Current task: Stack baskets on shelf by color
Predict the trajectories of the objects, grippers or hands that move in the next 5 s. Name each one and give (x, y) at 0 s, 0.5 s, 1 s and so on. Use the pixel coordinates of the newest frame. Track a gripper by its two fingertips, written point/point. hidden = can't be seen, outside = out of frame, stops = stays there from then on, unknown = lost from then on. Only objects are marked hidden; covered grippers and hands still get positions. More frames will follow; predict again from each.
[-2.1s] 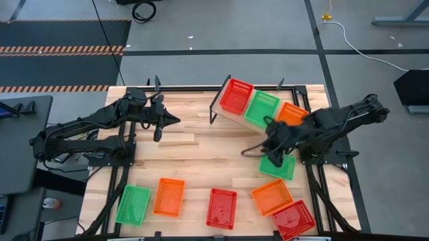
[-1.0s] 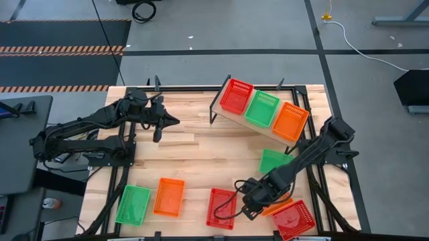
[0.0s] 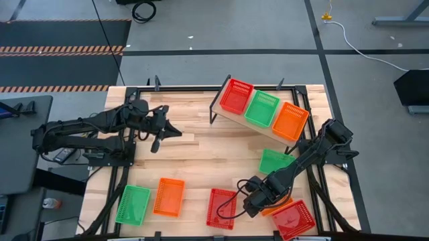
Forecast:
orange plastic basket: (271, 197) (271, 197) (273, 197) (271, 195) (256, 190) (259, 170) (255, 156) (243, 136) (248, 110) (268, 103) (285, 110)
robot's right gripper: (259, 207)/(263, 204) (257, 207)/(261, 204) (257, 209)/(260, 205) (258, 208)/(258, 207) (241, 209)/(241, 209) (250, 186)/(250, 186) (248, 175)/(248, 175) (238, 155)/(238, 155) (242, 124)/(242, 123) (260, 121)/(260, 121) (281, 126)/(281, 126)

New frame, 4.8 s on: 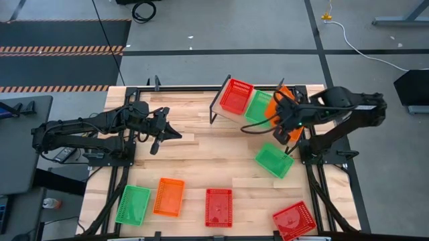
orange plastic basket: (282, 108) (290, 112) (290, 114) (291, 118) (290, 120) (290, 121) stops
robot's right gripper: (275, 123)/(275, 123) (284, 126)/(284, 126) (285, 129)/(285, 128) (287, 134)/(287, 134) (286, 135)/(287, 134) (284, 135)/(287, 131) (284, 141)/(285, 138) (282, 141)/(283, 139) (281, 138)/(282, 137) (282, 141)/(284, 138) (282, 143)/(285, 138)

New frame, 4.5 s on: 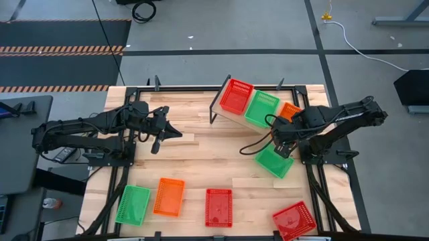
robot's right gripper: (282, 141)/(284, 138) (282, 143)/(285, 138) (283, 144)/(286, 139) (285, 147)/(288, 142) (282, 144)/(285, 139) (282, 142)/(285, 137) (281, 141)/(284, 136) (282, 145)/(286, 140) (282, 142)/(285, 137) (273, 147)/(275, 142) (265, 172)/(268, 168)

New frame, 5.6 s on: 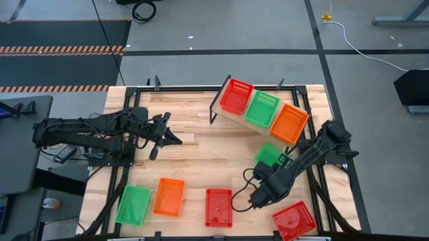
green plastic basket: (274, 160) (274, 160) (274, 160) (274, 160) (273, 160) (272, 159) (271, 159) (269, 158) (267, 157) (268, 161) (257, 165)
robot's left gripper: (182, 142)/(182, 144) (182, 145)/(181, 147) (184, 142)/(183, 144) (184, 141)/(184, 143) (182, 145)/(182, 147) (186, 149)/(185, 151) stops
robot's right gripper: (272, 176)/(276, 171) (273, 187)/(280, 179) (282, 191)/(289, 184) (288, 188)/(290, 180) (288, 180)/(287, 173) (283, 178)/(282, 171) (269, 181)/(268, 175) (258, 184)/(259, 177) (268, 182)/(269, 175) (263, 182)/(264, 177) (262, 182)/(262, 182)

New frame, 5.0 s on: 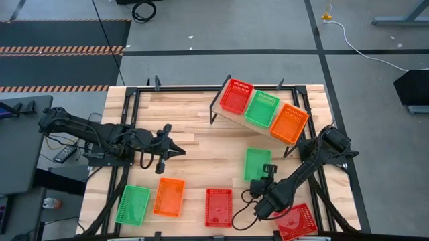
green plastic basket: (257, 165) (249, 155) (245, 127) (263, 101) (267, 100) (270, 104) (265, 104) (265, 108) stops
robot's left gripper: (186, 152)/(186, 154) (186, 152)/(186, 153) (186, 152)/(186, 153) (186, 152)/(186, 153) (186, 152)/(185, 153) (186, 152)/(186, 153) (186, 152)/(186, 153) (186, 152)/(186, 153) (186, 150)/(186, 152) (180, 175)/(179, 178) (177, 199)/(173, 207)
robot's right gripper: (262, 182)/(262, 182) (253, 173)/(253, 173) (247, 147)/(248, 147) (261, 122)/(261, 122) (267, 119)/(267, 119) (268, 121)/(268, 121) (265, 123)/(265, 123) (263, 125)/(265, 122) (254, 133)/(256, 127) (250, 170)/(251, 163) (253, 187)/(255, 181)

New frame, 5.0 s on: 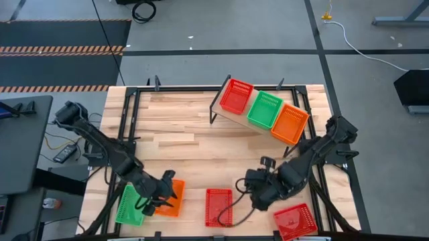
red plastic basket: (219, 208) (219, 208) (219, 208) (219, 208) (219, 208) (219, 208) (218, 201) (217, 184) (215, 167) (219, 135) (224, 105)
robot's left gripper: (177, 199)/(173, 207) (167, 210)/(163, 219) (197, 211)/(192, 220) (203, 226)/(198, 235) (214, 224)/(210, 234) (216, 222)/(212, 231) (213, 215)/(210, 224) (215, 204)/(214, 207) (207, 185)/(207, 186) (206, 146)/(206, 146) (215, 121)/(215, 121)
robot's right gripper: (253, 187)/(255, 181) (261, 205)/(263, 199) (260, 208)/(263, 202) (261, 206)/(264, 200) (261, 201)/(262, 194) (266, 192)/(267, 186) (266, 193)/(268, 186) (266, 193)/(268, 187) (265, 194)/(267, 188) (259, 191)/(260, 185) (238, 184)/(240, 178)

